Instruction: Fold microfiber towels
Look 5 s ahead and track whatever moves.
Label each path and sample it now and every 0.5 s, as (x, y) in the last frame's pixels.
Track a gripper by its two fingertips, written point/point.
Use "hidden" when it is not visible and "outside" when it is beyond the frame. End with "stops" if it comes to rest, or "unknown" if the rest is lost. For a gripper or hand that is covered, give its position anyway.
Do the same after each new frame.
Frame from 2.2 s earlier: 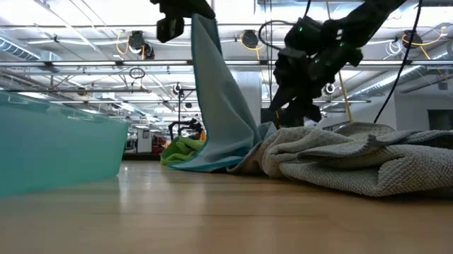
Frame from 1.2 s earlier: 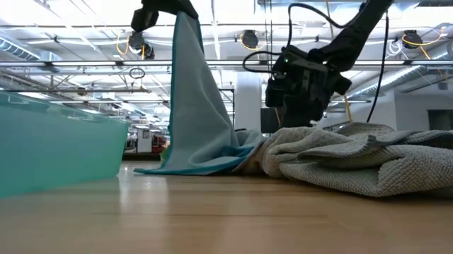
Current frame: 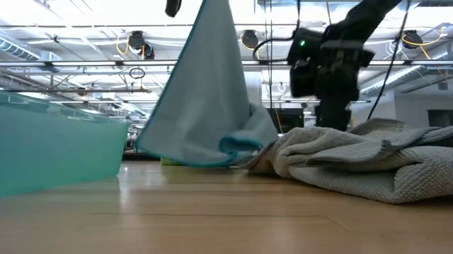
light blue microfiber towel: (207, 103) (211, 111) (204, 107) (195, 111) (184, 116) (180, 118) (181, 121) stops
robot's left gripper: outside outside outside (191, 0)/outside (142, 15)/(142, 15) (134, 25)/(134, 25) (143, 33)/(143, 33) (141, 37)/(141, 36) (140, 37)/(140, 37) (142, 40)/(142, 39) (139, 41)/(139, 41)
robot's right gripper: (328, 125)/(327, 134) (309, 103)/(310, 115) (276, 82)/(273, 99) (216, 91)/(214, 104) (229, 122)/(220, 124) (221, 149)/(217, 152) (211, 145)/(211, 146) (215, 144)/(216, 148) (203, 158)/(204, 159) (212, 130)/(211, 131) (208, 136)/(205, 135)

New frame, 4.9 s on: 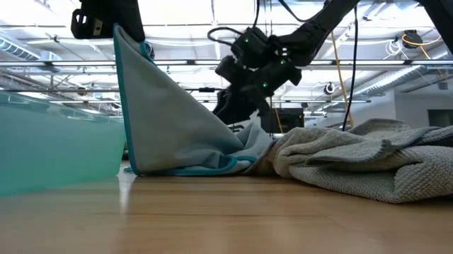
light blue microfiber towel: (182, 123) (182, 123) (193, 117) (212, 111) (232, 106) (235, 110) (212, 129) (198, 141) stops
robot's left gripper: (140, 41)/(140, 41) (139, 41)/(139, 41) (165, 24)/(165, 24) outside outside (191, 50)/(191, 50) (187, 81)/(187, 81) (189, 87)/(189, 87) (192, 85)/(192, 85) stops
robot's right gripper: (209, 130)/(206, 129) (201, 145)/(200, 144) (248, 84)/(248, 84) outside outside (300, 62)/(300, 62) (285, 97)/(285, 98) (298, 124)/(301, 127) (303, 100)/(307, 105) (295, 120)/(302, 126) (286, 132)/(297, 142)

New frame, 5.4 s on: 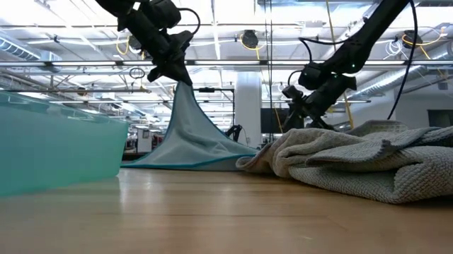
light blue microfiber towel: (200, 140) (200, 142) (200, 142) (200, 142) (201, 140) (208, 134) (211, 122) (212, 117) (215, 128) (213, 130) (215, 132)
robot's left gripper: (191, 85)/(192, 85) (183, 91)/(183, 91) (183, 91)/(183, 91) (183, 91)/(183, 91) (184, 91)/(184, 91) (184, 58)/(184, 58) (188, 40)/(188, 39) (190, 35)/(190, 35) (178, 64)/(178, 64) (169, 79)/(169, 79) (177, 73)/(177, 72)
robot's right gripper: (283, 131)/(293, 140) (288, 137)/(299, 145) (284, 137)/(295, 145) (281, 136)/(291, 143) (285, 139)/(285, 139) (286, 101)/(286, 101) (280, 80)/(281, 80) (286, 67)/(286, 67) (273, 87)/(273, 87) (272, 88)/(272, 88) (270, 84)/(270, 84)

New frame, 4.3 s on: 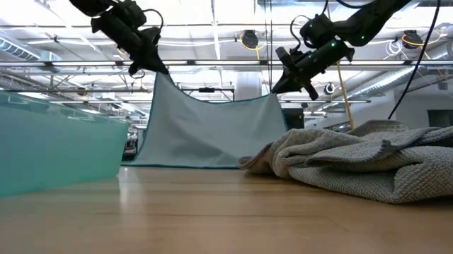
light blue microfiber towel: (214, 131) (212, 130) (219, 134) (220, 135) (220, 134) (217, 130) (207, 116) (205, 123) (203, 129) (201, 135) (198, 139)
robot's left gripper: (169, 74)/(169, 74) (180, 68)/(180, 68) (176, 84)/(176, 84) (175, 93)/(175, 93) (176, 84)/(176, 83) (161, 86)/(161, 86) (155, 28)/(155, 28) (163, 38)/(163, 38) (168, 91)/(168, 91) (169, 78)/(169, 78) (164, 85)/(165, 85)
robot's right gripper: (272, 93)/(272, 93) (268, 80)/(268, 80) (275, 89)/(275, 90) (278, 87)/(278, 87) (277, 85)/(277, 85) (286, 97)/(286, 97) (286, 74)/(286, 74) (285, 73)/(285, 73) (268, 103)/(268, 103) (259, 90)/(260, 90) (258, 91)/(258, 91)

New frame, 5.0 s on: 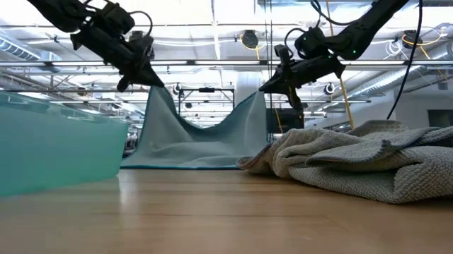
light blue microfiber towel: (198, 139) (197, 131) (202, 132) (204, 131) (206, 134) (208, 138) (208, 139) (208, 139) (208, 140) (208, 140) (202, 128)
robot's left gripper: (164, 85)/(165, 85) (162, 67)/(163, 66) (170, 76)/(170, 76) (169, 74)/(169, 74) (152, 88)/(152, 88) (134, 97)/(134, 97) (125, 115)/(125, 115) (138, 118)/(138, 118) (164, 78)/(164, 77) (151, 97)/(151, 96) (162, 72)/(162, 72)
robot's right gripper: (258, 91)/(258, 91) (257, 82)/(257, 82) (266, 88)/(266, 88) (267, 84)/(267, 84) (282, 107)/(282, 107) (298, 127)/(298, 127) (300, 142)/(300, 142) (290, 139)/(290, 139) (280, 112)/(280, 112) (278, 113)/(278, 113) (280, 103)/(280, 104)

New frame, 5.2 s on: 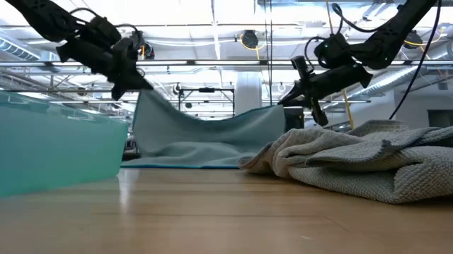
light blue microfiber towel: (207, 137) (207, 144) (208, 147) (208, 148) (208, 149) (208, 149) (208, 148) (208, 139) (205, 128) (207, 123) (202, 102)
robot's left gripper: (153, 90)/(153, 89) (139, 108)/(139, 108) (128, 125)/(128, 125) (138, 122)/(138, 121) (139, 121)/(139, 121) (138, 121)/(138, 121) (139, 121)/(139, 121) (163, 91)/(163, 91) (166, 71)/(166, 70) (164, 58)/(164, 58) outside
robot's right gripper: (277, 106)/(277, 106) (286, 123)/(286, 123) (296, 135)/(296, 135) (296, 136)/(296, 136) (296, 136)/(296, 136) (296, 138)/(296, 138) (296, 137)/(296, 137) (281, 115)/(281, 115) (276, 98)/(276, 98) (273, 79)/(273, 79) (277, 28)/(277, 28)

